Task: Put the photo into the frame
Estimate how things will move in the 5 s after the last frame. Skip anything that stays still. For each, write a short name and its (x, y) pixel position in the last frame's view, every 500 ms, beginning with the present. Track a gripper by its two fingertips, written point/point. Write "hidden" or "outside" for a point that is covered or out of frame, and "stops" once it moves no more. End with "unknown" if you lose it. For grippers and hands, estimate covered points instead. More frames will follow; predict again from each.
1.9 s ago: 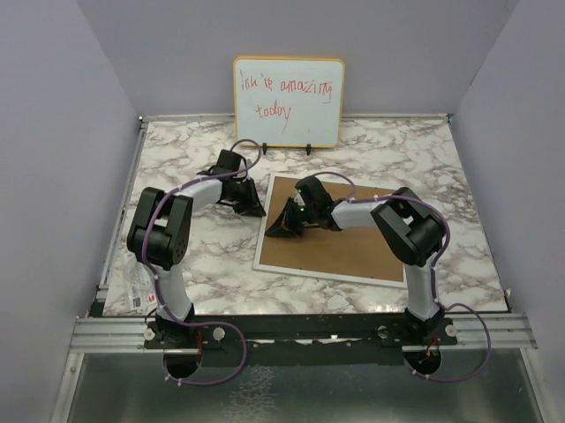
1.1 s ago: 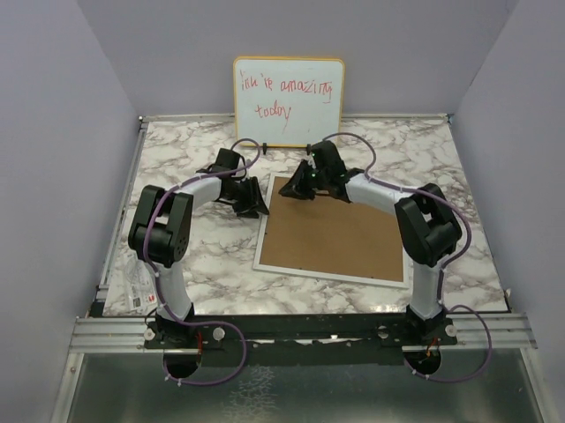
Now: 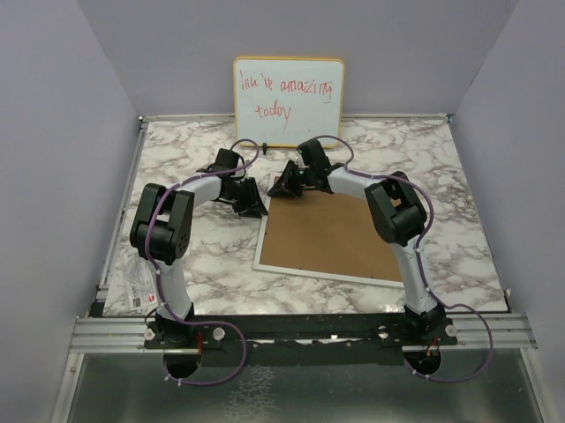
white picture frame with brown backing: (334, 229) (334, 229) (334, 229) (334, 229) (334, 229) (334, 229) (332, 230) (330, 231) (334, 229) (356, 231) (364, 232)
robot's left gripper: (260, 218)/(266, 216) (260, 219)/(266, 216) (260, 218)/(266, 216) (255, 189)/(272, 183) (285, 158)/(305, 160) (292, 170)/(311, 178) (291, 175)/(305, 182) (272, 193)/(283, 197) (266, 215)/(273, 217) (288, 239)/(294, 241) (302, 253)/(306, 253)
robot's right gripper: (270, 194)/(271, 194) (273, 196)/(273, 196) (281, 197)/(281, 197) (330, 194)/(334, 196) (362, 230)/(375, 243) (334, 255)/(349, 265) (328, 280)/(346, 287) (340, 275)/(359, 285) (357, 259)/(373, 268) (385, 239)/(402, 252) (332, 213)/(337, 218)

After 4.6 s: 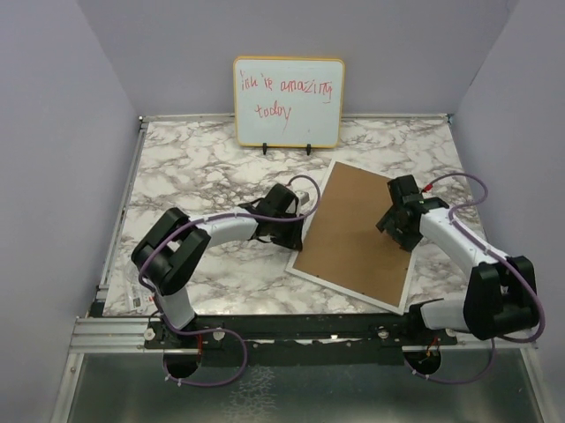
robot's right gripper: (385, 230)/(402, 245) (321, 214)/(323, 217) (305, 227)/(306, 227) (309, 236)/(309, 236) (310, 236)/(310, 236) (315, 234)/(315, 235) (322, 234)/(322, 234) (312, 231)/(314, 232) (312, 236)/(312, 236) (314, 234)/(314, 234) (318, 236)/(318, 236)

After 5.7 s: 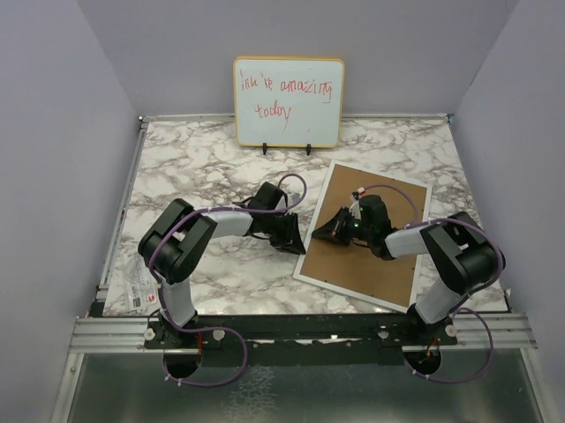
robot's left gripper: (300, 254)/(304, 253) (300, 254)/(304, 253) (300, 254)/(304, 253) (300, 253)/(304, 253) (300, 253)/(304, 252) (300, 252)/(304, 252) (301, 230)/(313, 228) (307, 223)/(313, 222) stops
robot's right gripper: (314, 234)/(314, 234) (312, 232)/(312, 232) (312, 234)/(312, 234) (312, 236)/(312, 236) (314, 236)/(314, 236) (331, 235)/(331, 235) (321, 199)/(322, 200) (315, 204)/(315, 204) (319, 206)/(319, 206) stops

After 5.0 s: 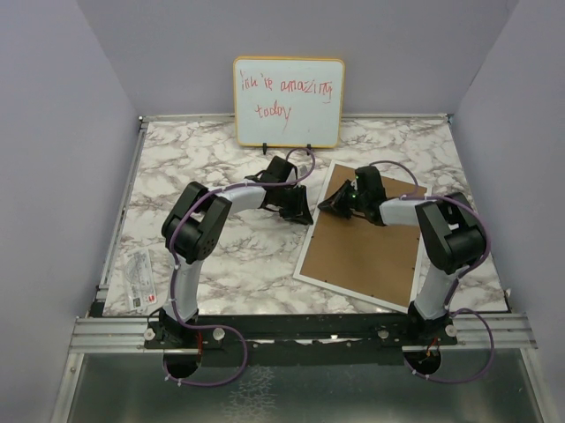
robot's left gripper: (307, 224)/(311, 223) (307, 224)/(311, 224) (307, 224)/(311, 224) (307, 224)/(311, 223) (309, 206)/(323, 204) (319, 195)/(324, 194) (319, 195)/(323, 194) (319, 195)/(322, 195) (319, 196)/(322, 195) (318, 196)/(322, 195) (317, 194)/(329, 193)
robot's right gripper: (322, 207)/(322, 207) (323, 208)/(323, 208) (326, 211)/(326, 211) (333, 211)/(333, 211) (332, 176)/(332, 176) (326, 174)/(326, 175) (330, 180)/(330, 180) (331, 181)/(331, 181) (332, 182)/(332, 182) (336, 185)/(336, 185) (376, 183)/(379, 186)

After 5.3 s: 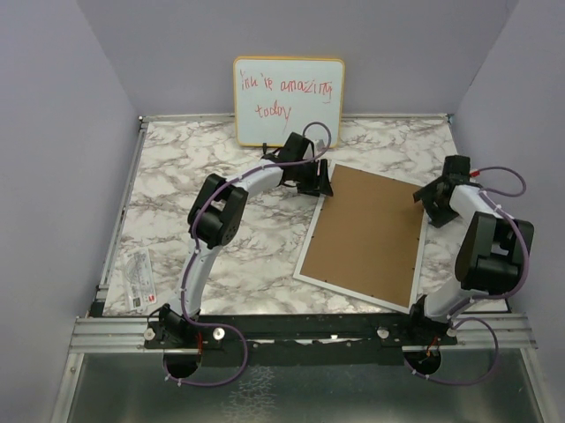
white picture frame with brown backing: (367, 233) (357, 230) (346, 228) (338, 226) (340, 226) stops
robot's left gripper: (316, 195)/(329, 195) (315, 196)/(325, 196) (290, 212)/(296, 212) (281, 233)/(290, 234) (260, 197)/(287, 203) (264, 181)/(285, 186) (269, 197)/(272, 197) (264, 220)/(268, 219) stops
robot's right gripper: (416, 203)/(429, 222) (409, 210)/(422, 229) (384, 196)/(395, 206) (360, 180)/(370, 185) (365, 162)/(376, 170) (341, 169)/(348, 178) (307, 170)/(312, 177) (287, 187)/(290, 190) (272, 207)/(273, 208) (274, 210)/(275, 211) (277, 212)/(277, 212)

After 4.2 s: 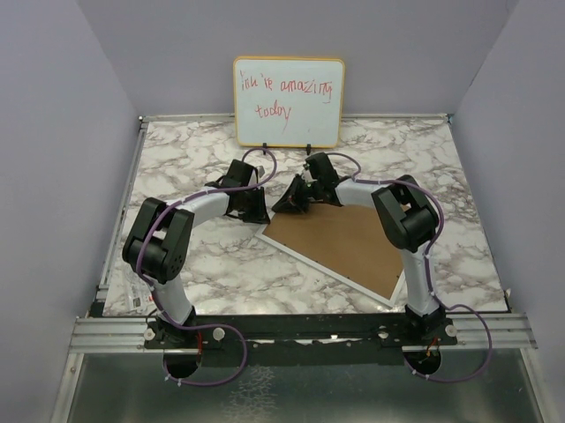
robot's left gripper: (265, 224)/(268, 223) (264, 224)/(268, 223) (264, 223)/(268, 223) (264, 223)/(268, 223) (262, 214)/(281, 213) (274, 207)/(281, 206) stops
robot's right gripper: (273, 210)/(274, 211) (275, 211)/(275, 211) (278, 212)/(278, 212) (284, 217)/(284, 217) (291, 173)/(293, 174) (288, 181)/(290, 183) (294, 186)/(295, 187) (293, 179)/(293, 179) (291, 181)/(291, 181) (292, 185)/(292, 185) (294, 187)/(294, 187)

